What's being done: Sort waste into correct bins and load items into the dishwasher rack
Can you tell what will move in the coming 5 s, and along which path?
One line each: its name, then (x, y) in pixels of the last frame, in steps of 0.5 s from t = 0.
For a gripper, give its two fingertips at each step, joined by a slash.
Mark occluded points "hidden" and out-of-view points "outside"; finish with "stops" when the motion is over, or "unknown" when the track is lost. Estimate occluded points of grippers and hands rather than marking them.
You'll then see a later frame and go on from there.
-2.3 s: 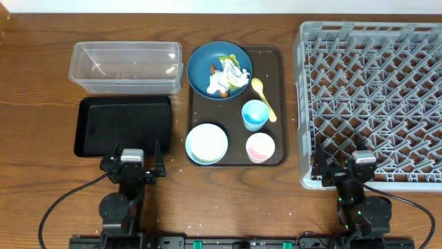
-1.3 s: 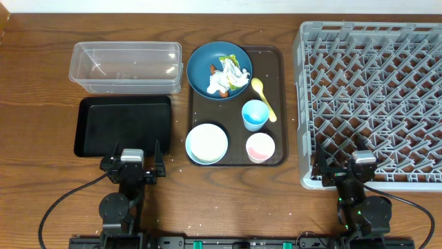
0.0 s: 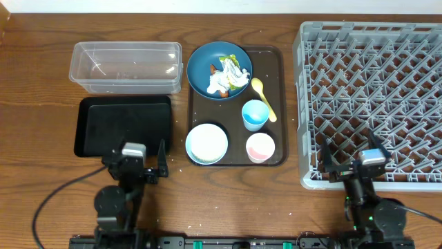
crumpled white napkin: (228, 77) (228, 77) (228, 77) (228, 77) (228, 77) (227, 78) (226, 77) (224, 71) (203, 62) (156, 59) (156, 73)
robot's left gripper: (126, 134)/(163, 139) (138, 74)/(176, 85) (200, 40)/(231, 52) (216, 58)/(246, 61) (215, 74)/(243, 73) (218, 79)/(237, 79) (227, 77)/(228, 77) (228, 61)/(228, 61) (214, 51)/(215, 51) (150, 45)/(151, 44) (141, 61)/(155, 55)
robot's right gripper: (324, 135)/(366, 129) (320, 102)/(364, 91) (314, 92)/(353, 82) (311, 96)/(350, 86) stops

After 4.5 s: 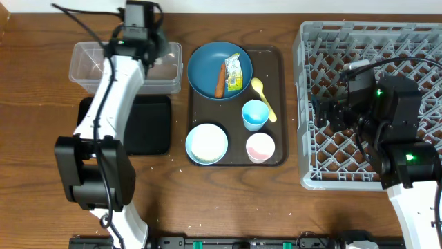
crumpled white napkin: (156, 59) (156, 73) hidden (152, 73) stops
robot's left gripper: (150, 45)/(151, 44) (141, 61)/(155, 55) (161, 50)/(179, 46) (217, 56)/(236, 60) (228, 68)/(246, 74) (229, 67)/(247, 73) (231, 73)/(243, 76) (234, 74)/(235, 74) (226, 58)/(230, 59) (212, 70)/(223, 71) (212, 85)/(223, 86)

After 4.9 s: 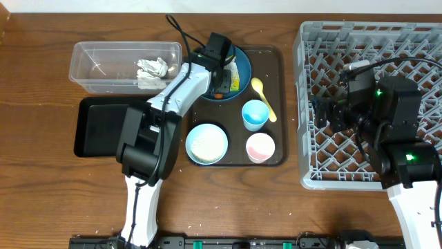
orange carrot: (218, 82) (217, 81) (204, 76) (175, 97) (142, 123) (122, 140) (121, 141) stops
robot's left gripper: (212, 84)/(223, 86) (216, 85)/(220, 85) (207, 72)/(211, 72) (126, 105)/(130, 103) (127, 135)/(129, 132) (125, 146)/(135, 131) (139, 82)/(158, 73) (199, 42)/(218, 41) (216, 59)/(234, 60) (225, 69)/(243, 71) (229, 71)/(229, 71)

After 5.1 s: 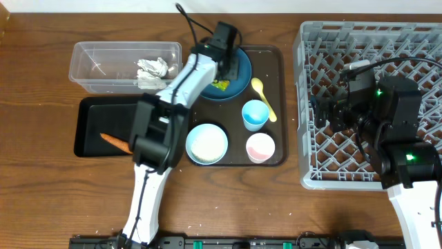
yellow-green wrapper: (224, 73) (164, 52) (137, 74) (135, 76) (135, 76) (135, 76) (135, 76) (135, 76) (135, 76) hidden hidden
light blue cup: (255, 115) (255, 115) (255, 115) (255, 115) (255, 115) (255, 115) (255, 115) (252, 113) (250, 111) (233, 78) (240, 68)
robot's left gripper: (226, 68)/(227, 68) (150, 36)/(150, 36) (126, 72)/(135, 60) (123, 61)/(139, 50) (167, 77)/(189, 76) (232, 99)/(252, 104) (236, 107)/(247, 110) (244, 112)/(248, 113) (240, 107)/(241, 107) (221, 78)/(221, 78) (229, 71)/(229, 71)
robot's right gripper: (311, 97)/(349, 87) (311, 97)/(349, 87) (311, 97)/(349, 87) (311, 97)/(349, 87) (306, 99)/(343, 88) (305, 101)/(341, 90) (305, 102)/(341, 91) (305, 102)/(341, 91) (305, 102)/(341, 91) (287, 79)/(316, 70) (265, 82)/(279, 67)

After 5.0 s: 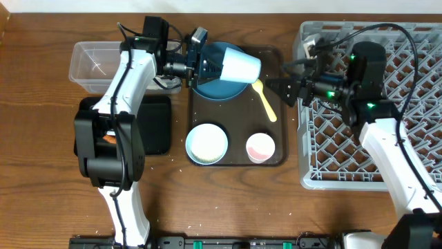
light blue cup: (240, 67) (251, 72) (252, 73) (281, 70) (331, 85) (350, 108) (344, 123) (341, 128) stops
robot's left gripper: (230, 71)/(230, 71) (246, 79)/(246, 78) (244, 78)/(245, 76) (241, 79)/(243, 76) (223, 86)/(228, 84) (206, 94)/(212, 93) (205, 96)/(210, 95) (203, 92)/(209, 91) (232, 121)/(250, 128) (236, 132)/(254, 141) (242, 141)/(251, 145)
robot's right gripper: (265, 82)/(278, 67) (248, 84)/(261, 68) (249, 80)/(259, 68) (285, 67)/(296, 63) (335, 74)/(355, 80) (345, 106)/(367, 112) (338, 118)/(359, 123) (333, 104)/(368, 113) (340, 89)/(377, 99) stops

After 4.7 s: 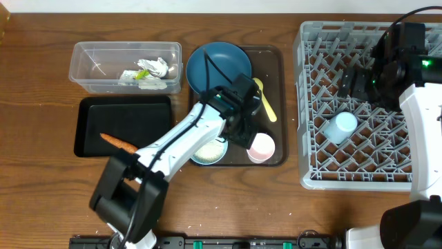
pink cup: (260, 148) (254, 146) (240, 103) (239, 84) (239, 73) (236, 71) (236, 73) (263, 69) (309, 60) (364, 98) (396, 124)
robot's left gripper: (238, 134)/(255, 142) (246, 142)/(248, 142) (232, 104)/(233, 104) (230, 84)/(231, 84) (233, 77)/(233, 77) (231, 77)/(231, 77) (234, 79)/(234, 78) (234, 80)/(235, 78) (233, 78)/(235, 76) (220, 83)/(225, 81) (200, 93)/(206, 91)
robot's right gripper: (340, 89)/(377, 99) (340, 89)/(377, 99) (292, 75)/(320, 77) (246, 84)/(258, 73) (238, 87)/(243, 75) (238, 86)/(240, 71) (236, 83)/(238, 67) (242, 78)/(245, 64) (309, 64)/(317, 61) (371, 100)/(391, 111) (393, 118)/(413, 132)

